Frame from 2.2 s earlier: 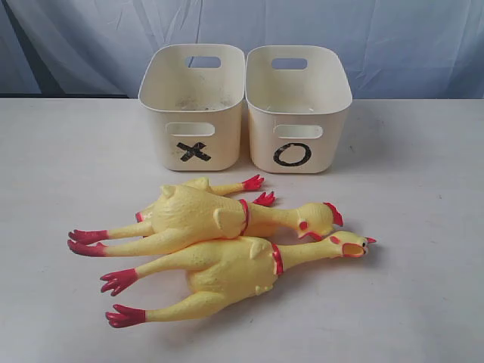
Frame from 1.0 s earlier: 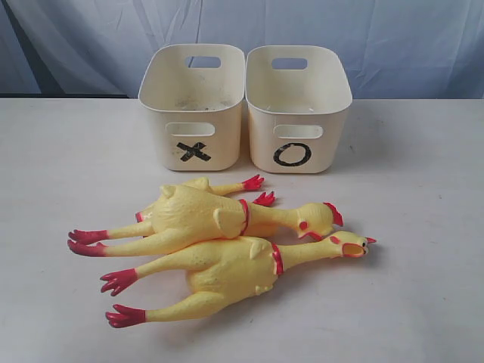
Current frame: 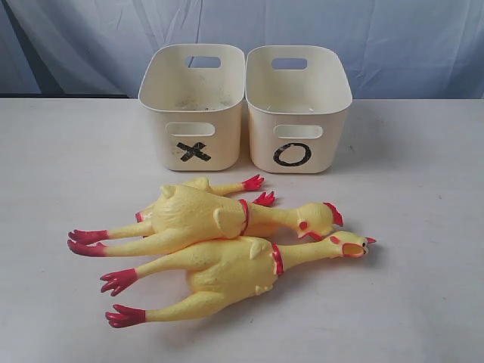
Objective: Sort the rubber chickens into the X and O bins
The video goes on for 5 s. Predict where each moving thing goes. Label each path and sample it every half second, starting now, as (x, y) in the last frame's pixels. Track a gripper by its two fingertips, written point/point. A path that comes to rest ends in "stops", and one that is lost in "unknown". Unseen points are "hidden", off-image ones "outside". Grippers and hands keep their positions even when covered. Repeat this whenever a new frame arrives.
yellow rubber chicken with large comb: (206, 219) (206, 219) (206, 219) (206, 219) (206, 219) (206, 219) (206, 219) (206, 219) (206, 219) (206, 219) (201, 207)
robot's right gripper: outside outside outside outside (365, 220)/(365, 220) (288, 214)/(288, 213) (272, 226)/(276, 193) (271, 232)/(274, 205) (261, 226)/(264, 199) (263, 232)/(265, 211) (262, 225)/(265, 208)

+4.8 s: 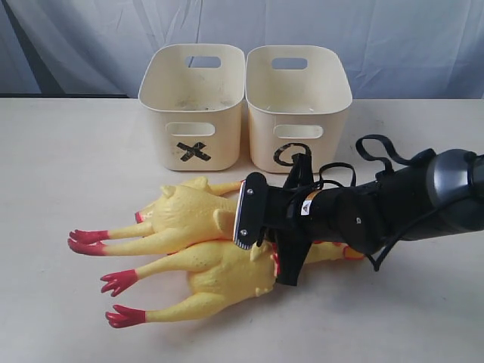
yellow rubber chicken with large comb: (206, 219) (195, 189) (216, 34) (307, 15) (336, 16) (291, 32) (259, 32) (256, 36) (261, 45) (283, 60) (297, 61)
robot's right gripper: (262, 229)/(265, 211) (260, 197)/(263, 181) (285, 96)/(299, 84) (343, 34)/(361, 29) (366, 49)/(381, 39) (331, 75)/(344, 66) (272, 75)/(285, 69) (268, 88)/(281, 82) (271, 106)/(283, 104) (286, 130)/(298, 131) (290, 100)/(299, 108)

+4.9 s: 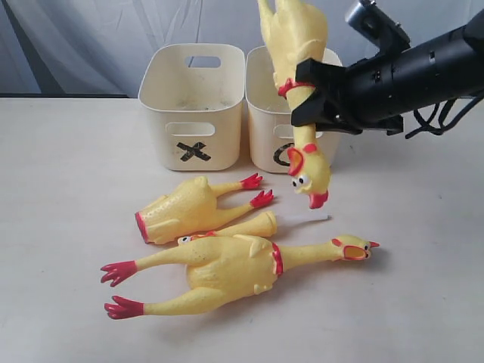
yellow rubber chicken with large comb: (298, 70) (293, 39) (292, 27) (305, 52) (308, 71) (312, 85) (312, 85) (310, 92) (306, 98) (300, 103) (296, 106)
robot's right gripper: (293, 118)/(304, 123) (282, 75)/(290, 86) (283, 55)/(291, 66) (305, 83)/(316, 90) (314, 102)/(326, 107) (320, 121)/(333, 123) (320, 121)/(333, 124) (311, 117)/(340, 122) (305, 102)/(334, 109) (314, 80)/(343, 87) (315, 79)/(345, 85)

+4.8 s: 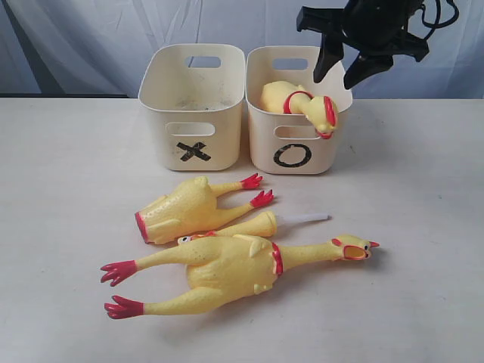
yellow rubber chicken with open beak: (230, 271) (230, 271) (230, 271) (230, 271) (230, 271) (230, 271) (230, 271) (230, 271) (230, 270) (229, 264) (230, 251)
robot's right gripper: (314, 78)/(344, 85) (326, 81)/(335, 83) (348, 70)/(348, 70) (388, 62)/(388, 62) (378, 168)/(378, 168) (345, 238)/(345, 238) (324, 268)/(326, 226) (301, 276)/(299, 234) (299, 279)/(297, 238) (296, 263)/(296, 246) (305, 267)/(304, 251)

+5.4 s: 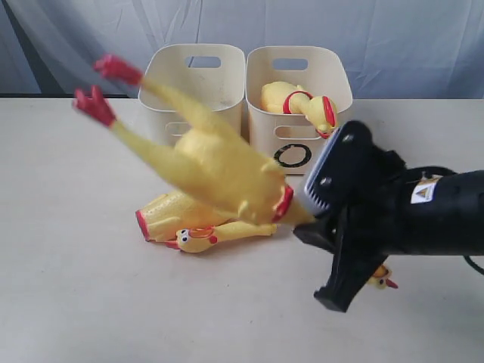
yellow rubber chicken with open beak: (227, 179) (346, 37) (433, 34) (393, 37) (371, 53) (349, 70) (334, 76) (331, 78) (333, 89) (336, 94) (336, 94)
robot's right gripper: (298, 234)/(305, 219) (342, 78)/(357, 70) (418, 20)/(433, 17) (376, 33)/(388, 32) (355, 92)/(366, 92) (346, 113)/(357, 113) (339, 109)/(349, 109) (338, 106)/(348, 107) (328, 102)/(353, 103) (322, 83)/(346, 85) (379, 32)/(380, 32)

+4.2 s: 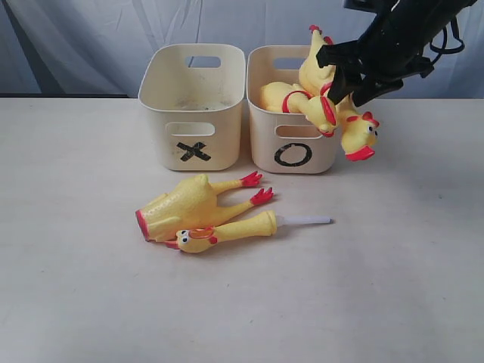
robot's left gripper: outside outside outside outside outside outside outside outside outside outside (64, 113)/(69, 114)
robot's right gripper: (328, 100)/(353, 101) (331, 74)/(357, 75) (402, 0)/(403, 0) (457, 54)/(457, 54) outside outside outside stops

